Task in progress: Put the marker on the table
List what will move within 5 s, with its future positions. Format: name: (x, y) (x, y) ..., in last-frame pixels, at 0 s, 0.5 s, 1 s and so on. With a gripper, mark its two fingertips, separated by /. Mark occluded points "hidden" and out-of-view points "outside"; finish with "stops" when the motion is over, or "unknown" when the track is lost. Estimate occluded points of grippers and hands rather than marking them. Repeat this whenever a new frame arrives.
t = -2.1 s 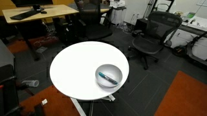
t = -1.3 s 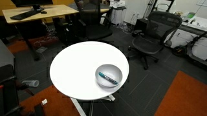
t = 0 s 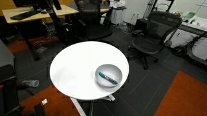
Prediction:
gripper: (56, 18)/(59, 9) (74, 29)/(80, 19) (83, 43)/(91, 32) (90, 57)/(98, 46) (94, 64)/(103, 53) (99, 70)/(107, 60) (101, 75)/(109, 65) (104, 79)/(111, 70) (104, 83)/(111, 73) (104, 84)/(110, 76) (107, 82)/(109, 79)

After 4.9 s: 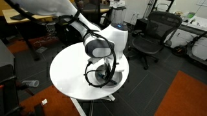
teal marker: (107, 79) (108, 78) (110, 71) (106, 60) (91, 59) (80, 60) (74, 64) (72, 67) (72, 68) (72, 75) (73, 74)
gripper: (107, 82)/(109, 79) (107, 81)/(109, 79) (110, 73)/(111, 72) (105, 62)/(107, 60) (92, 59)/(93, 57) (79, 64)/(80, 62) (74, 67)/(75, 65) (72, 70)/(74, 68) (73, 71)/(74, 69) (72, 72)/(77, 66) (71, 67)/(78, 58)

